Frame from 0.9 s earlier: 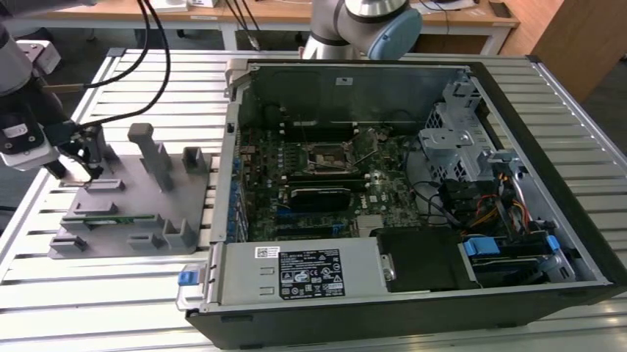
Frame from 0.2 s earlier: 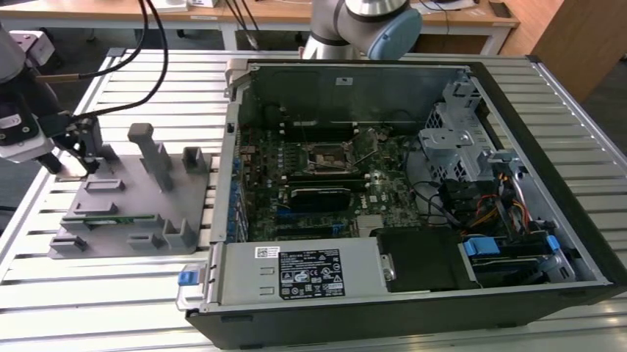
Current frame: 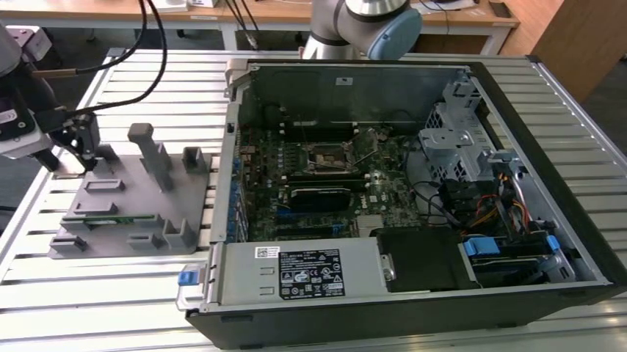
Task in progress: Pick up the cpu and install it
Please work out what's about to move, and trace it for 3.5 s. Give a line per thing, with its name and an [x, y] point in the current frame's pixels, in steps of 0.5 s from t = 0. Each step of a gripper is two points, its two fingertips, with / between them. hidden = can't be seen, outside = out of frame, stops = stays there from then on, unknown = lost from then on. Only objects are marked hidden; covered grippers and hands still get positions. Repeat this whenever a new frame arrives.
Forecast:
silver square CPU chip: [68, 164] [62, 156] [53, 146] [44, 136] [37, 126] [29, 116] [22, 106] [15, 96]
gripper: [92, 169]/[61, 170] [87, 161]/[54, 162] [80, 153]/[47, 153] [73, 143]/[38, 143] [66, 133]/[30, 133] [58, 122]/[21, 122] [51, 111]/[12, 111] [49, 106]/[9, 105]

